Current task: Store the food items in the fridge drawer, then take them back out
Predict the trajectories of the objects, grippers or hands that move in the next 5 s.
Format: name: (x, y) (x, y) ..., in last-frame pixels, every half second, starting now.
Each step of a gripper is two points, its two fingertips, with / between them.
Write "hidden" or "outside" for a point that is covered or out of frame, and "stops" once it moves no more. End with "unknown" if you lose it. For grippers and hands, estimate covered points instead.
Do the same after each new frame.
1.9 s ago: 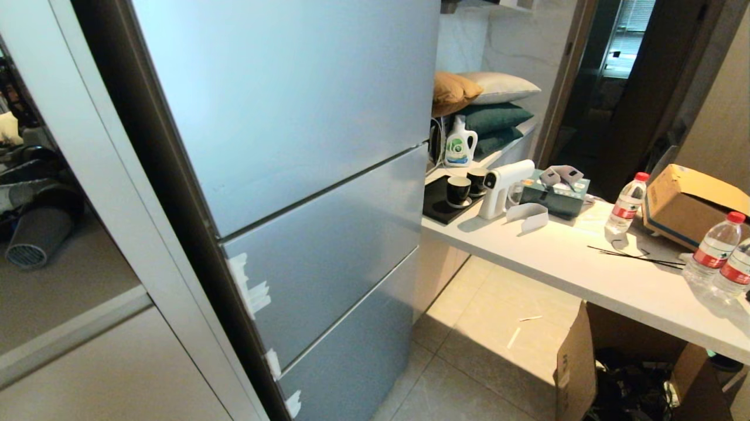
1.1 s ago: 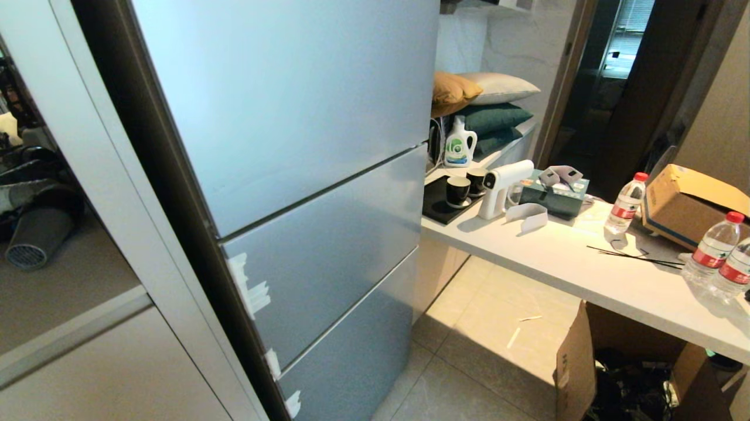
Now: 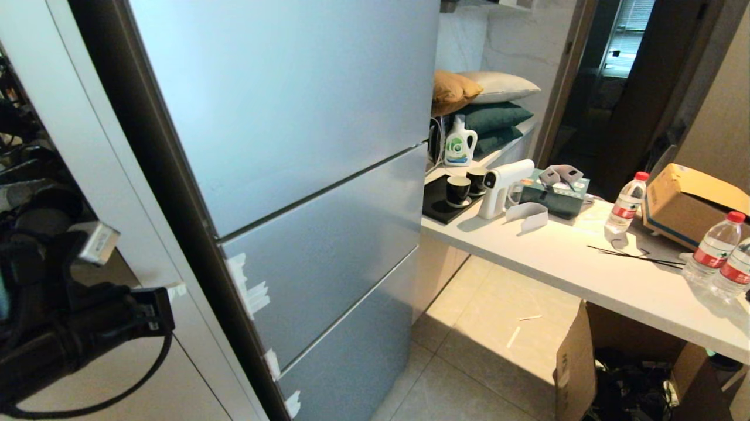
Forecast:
robot's left gripper: (173, 280)/(175, 280) (183, 266)/(185, 266) (191, 257)/(193, 257) (206, 258)/(208, 258) (216, 263)/(218, 262) (219, 267)/(221, 267) (224, 266)/(226, 265) (225, 265)/(227, 264) (224, 261)/(225, 260) (240, 260)/(242, 260) (247, 274)/(249, 273)

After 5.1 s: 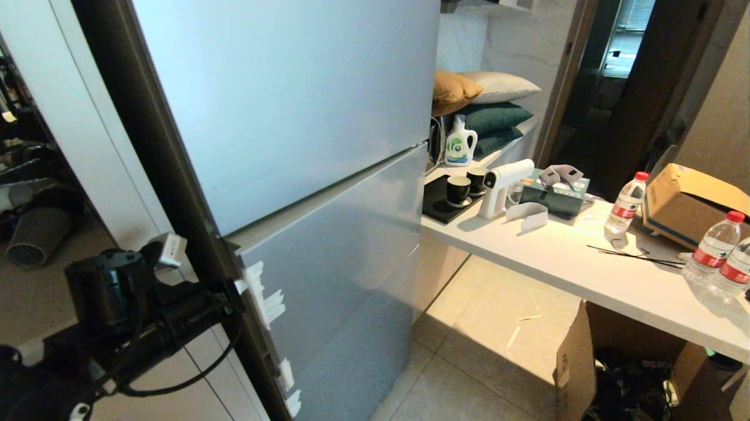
robot's left gripper: (245, 276)/(247, 275) (250, 290)/(252, 290) (255, 294)/(257, 294) (220, 270)/(222, 270) (223, 265)/(225, 265) (228, 260)/(230, 260) (218, 262)/(220, 262) (219, 260)/(221, 260) (234, 257)/(236, 257) (256, 273)/(257, 273) (267, 281)/(268, 281)

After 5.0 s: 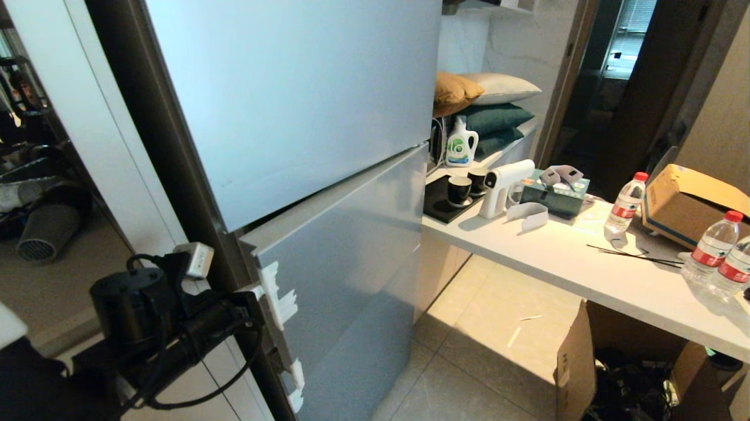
silver middle fridge door: (346, 256) (354, 261) (366, 266) (414, 272) (474, 260) (516, 240) (528, 226) stops
robot's left gripper: (267, 281)/(268, 281) (285, 290)/(287, 290) (305, 301)/(307, 301) (329, 315)/(331, 316) (327, 317)/(329, 318) (277, 263)/(279, 263) (87, 236)/(90, 236) outside outside outside outside

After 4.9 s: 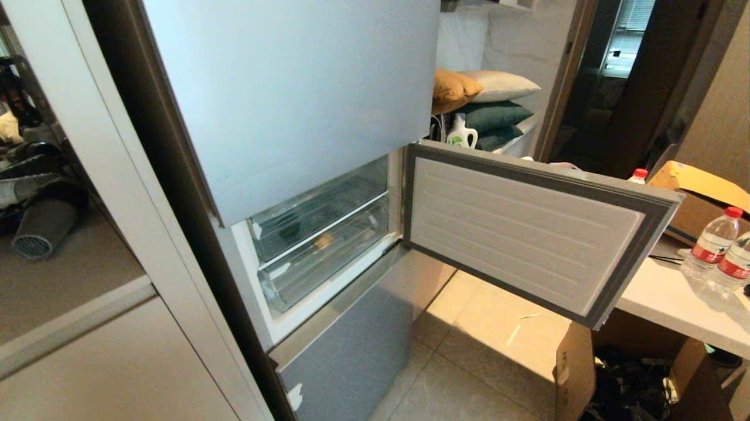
silver middle fridge door: (531, 227) (533, 221) (537, 211) (544, 196) (553, 178) (562, 159) (592, 153) (632, 154) (673, 154) (695, 155) (715, 155)
clear plastic fridge drawer: (322, 249) (322, 245) (320, 235) (316, 221) (312, 204) (308, 187) (340, 178) (389, 172) (438, 167) (471, 168) (502, 170)
round yellow-orange food item: (323, 241) (322, 235) (321, 227) (318, 214) (315, 197) (313, 181) (341, 172) (386, 168) (430, 163) (460, 164) (487, 166)
dark green food item: (289, 230) (288, 225) (287, 216) (284, 204) (280, 189) (277, 173) (305, 164) (349, 158) (393, 152) (421, 152) (448, 152)

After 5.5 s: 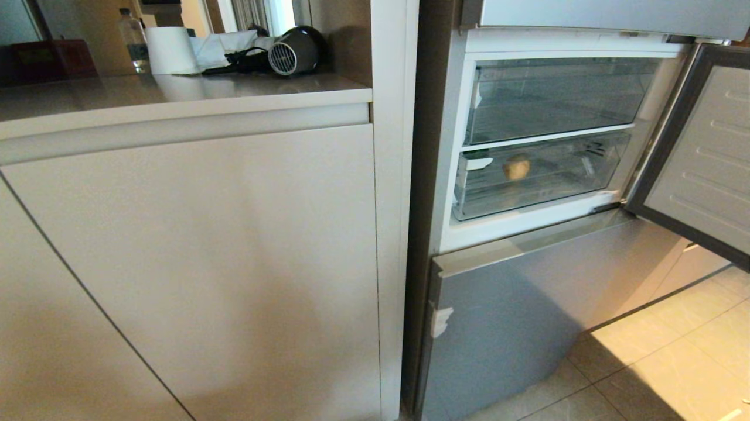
robot's right gripper: outside (699, 323)/(700, 323) (553, 248)/(572, 244) (519, 236)/(548, 224) (503, 211)/(537, 197) (488, 198)/(525, 184) (475, 188)/(513, 174) (468, 182)/(506, 169) (455, 182)/(494, 169) (455, 177)/(496, 165) (461, 174)/(504, 163)

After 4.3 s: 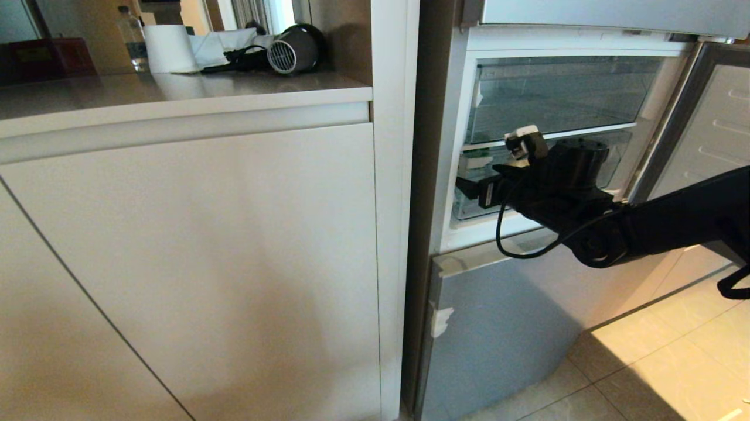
clear plastic fridge drawer: (534, 172) (534, 172) (534, 172) (534, 172) (534, 172) (534, 172) (534, 172) (534, 172) (538, 175) (551, 183) (561, 191)
round yellow-orange food item: (517, 168) (517, 168) (517, 168) (517, 168) (517, 168) (517, 168) (517, 168) (517, 168) hidden (534, 178) (544, 184)
dark green food item: (476, 153) (476, 153) (476, 153) (476, 153) (476, 153) (476, 153) (476, 153) (476, 153) (479, 153) (490, 155) (498, 158)
robot's right gripper: (454, 176)/(495, 164) (459, 175)/(502, 164) (462, 174)/(505, 163) (465, 175)/(510, 165) (464, 178)/(509, 168) (464, 176)/(509, 166) (471, 175)/(500, 168) (477, 175)/(478, 175) (478, 176)/(479, 176) (489, 187)/(490, 187) (496, 203)/(498, 202)

